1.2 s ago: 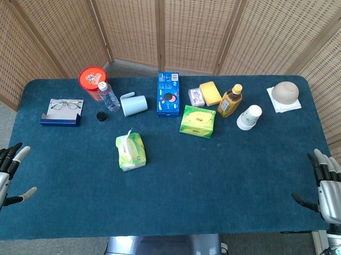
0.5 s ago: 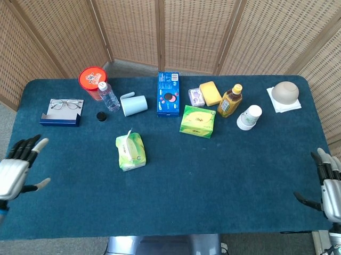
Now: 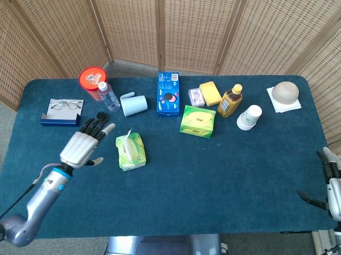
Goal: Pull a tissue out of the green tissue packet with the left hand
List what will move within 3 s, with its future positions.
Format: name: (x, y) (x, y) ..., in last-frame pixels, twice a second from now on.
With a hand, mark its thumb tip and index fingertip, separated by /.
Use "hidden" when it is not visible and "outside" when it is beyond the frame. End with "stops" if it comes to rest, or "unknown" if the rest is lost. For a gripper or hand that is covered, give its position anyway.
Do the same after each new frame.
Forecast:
soft green tissue packet: (131, 152) (131, 152) (131, 152) (125, 154) (121, 155) stops
white tissue: (127, 146) (127, 146) (129, 149) (116, 148) (111, 183) (100, 205) (85, 206)
left robot hand: (102, 159)/(114, 125) (121, 156)/(139, 125) (127, 147)/(130, 143) (113, 146)/(117, 143) (101, 182)/(105, 181) (89, 204)/(93, 203) (76, 205)/(80, 200)
right robot hand: (298, 192)/(317, 152) (300, 191)/(320, 151) (301, 191)/(322, 151) (298, 191)/(318, 152) (295, 192)/(313, 153) (293, 193)/(310, 153) (293, 193)/(309, 154)

